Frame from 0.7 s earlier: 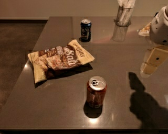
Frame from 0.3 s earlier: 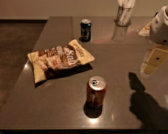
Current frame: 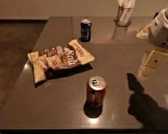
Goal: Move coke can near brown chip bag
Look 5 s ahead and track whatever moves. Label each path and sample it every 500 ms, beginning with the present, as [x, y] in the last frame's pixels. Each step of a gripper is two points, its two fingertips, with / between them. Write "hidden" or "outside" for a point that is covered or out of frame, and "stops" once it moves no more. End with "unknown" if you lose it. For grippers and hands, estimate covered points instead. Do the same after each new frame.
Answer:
red coke can: [96, 92] [96, 92] [96, 92] [96, 92] [96, 92] [96, 92] [96, 92] [97, 89] [100, 76] [101, 64] [99, 62]
robot gripper: [137, 36]/[141, 79] [131, 42]/[137, 87] [122, 49]/[129, 96] [111, 56]/[120, 103] [99, 62]/[112, 109] [91, 67]/[105, 113] [85, 72]/[98, 111] [87, 76]/[93, 98] [91, 64]/[95, 83] [93, 53]/[96, 69] [92, 51]/[94, 66]

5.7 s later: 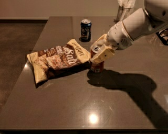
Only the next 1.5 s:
robot gripper: [91, 48]/[92, 61] [91, 50]/[92, 62] [93, 44]/[94, 67] [94, 38]/[96, 71]

